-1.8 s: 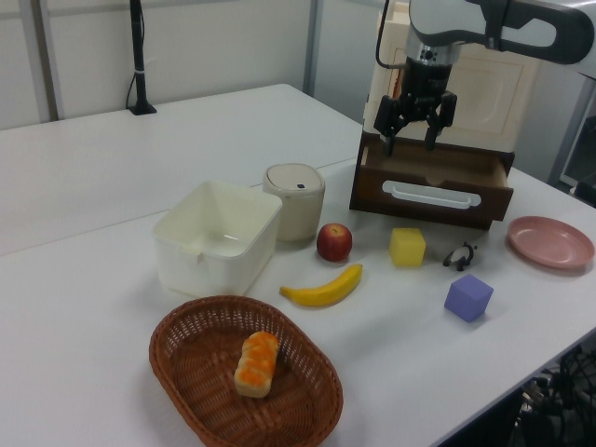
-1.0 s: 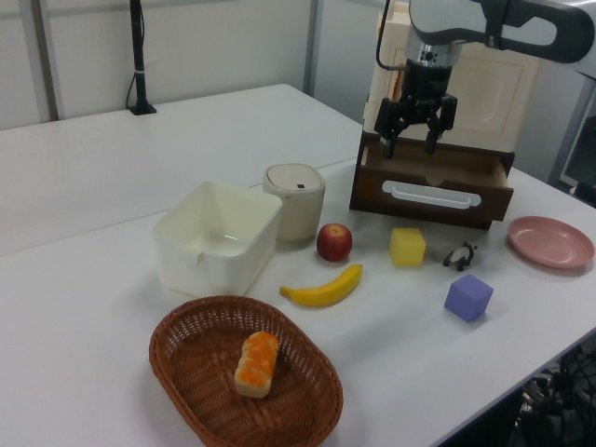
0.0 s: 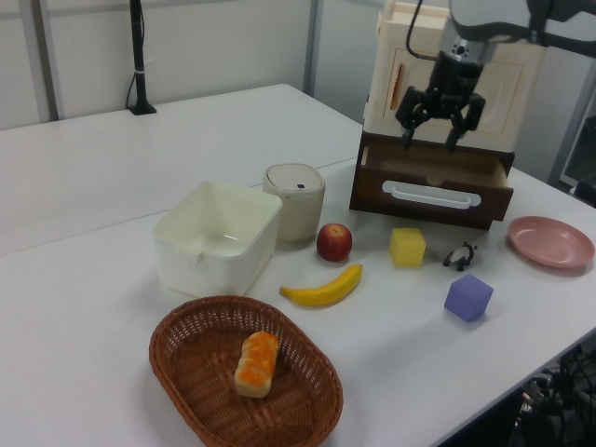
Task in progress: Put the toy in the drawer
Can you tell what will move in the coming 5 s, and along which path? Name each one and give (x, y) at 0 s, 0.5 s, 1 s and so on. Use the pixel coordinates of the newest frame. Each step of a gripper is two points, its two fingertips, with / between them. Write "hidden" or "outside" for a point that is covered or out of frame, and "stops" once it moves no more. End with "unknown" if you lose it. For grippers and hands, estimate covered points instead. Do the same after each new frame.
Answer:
gripper: (447, 150)/(406, 147) (448, 187)/(405, 180) (471, 199)/(428, 184) (480, 213)/(437, 199) (476, 230)/(434, 221) (478, 239)/(436, 234) (487, 246)/(445, 243) (487, 252)/(446, 248) (486, 250)/(445, 247) (486, 251)/(445, 249) (486, 256)/(447, 254)

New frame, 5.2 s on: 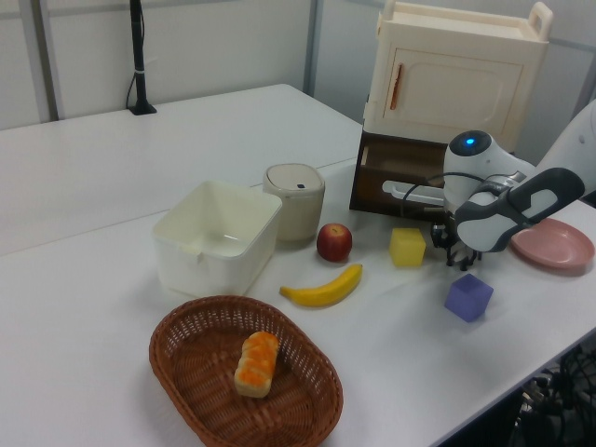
black and white toy animal: (462, 255) (460, 250) (460, 249) (460, 249) (460, 249) (460, 249) (460, 249) (460, 249) (462, 250) (462, 250) (451, 249)
gripper: (480, 256)/(451, 255) (469, 250)/(455, 249) (466, 248)/(458, 248) (483, 250)/(445, 251) (485, 249)/(445, 250) (485, 246)/(446, 248) (485, 249)/(446, 251) (483, 250)/(447, 252) (473, 251)/(456, 252) (473, 250)/(456, 252) (461, 250)/(444, 253)

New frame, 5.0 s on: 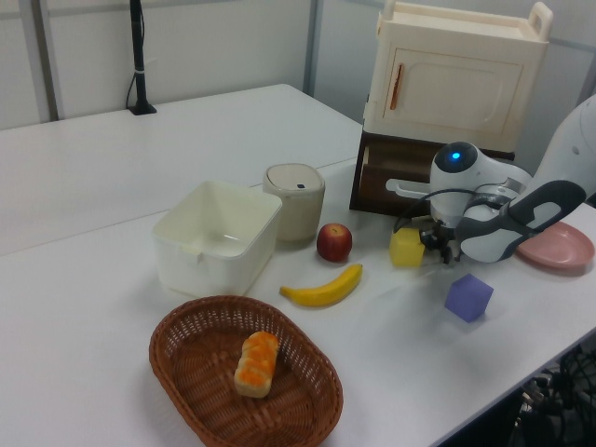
black and white toy animal: (452, 250) (430, 245) (404, 236) (389, 210) (367, 170) (387, 144) (426, 143) (442, 158) (451, 162) (450, 172) (449, 176)
yellow cube: (407, 247) (396, 249) (369, 252) stops
gripper: (462, 250)/(444, 253) (438, 245)/(421, 248) (410, 236)/(393, 239) (397, 211)/(380, 213) (375, 170)/(357, 170) (397, 146)/(379, 145) (434, 147)/(417, 146) (450, 161)/(433, 160) (459, 164)/(442, 164) (463, 178)/(446, 179) (463, 179)/(446, 180)

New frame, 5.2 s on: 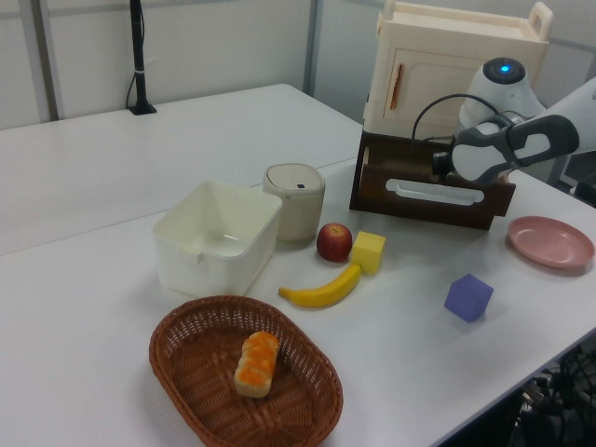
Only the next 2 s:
gripper: (466, 179)/(443, 180) (474, 174)/(436, 176) (467, 148)/(428, 146) (422, 147)/(381, 147) (412, 145)/(371, 148)

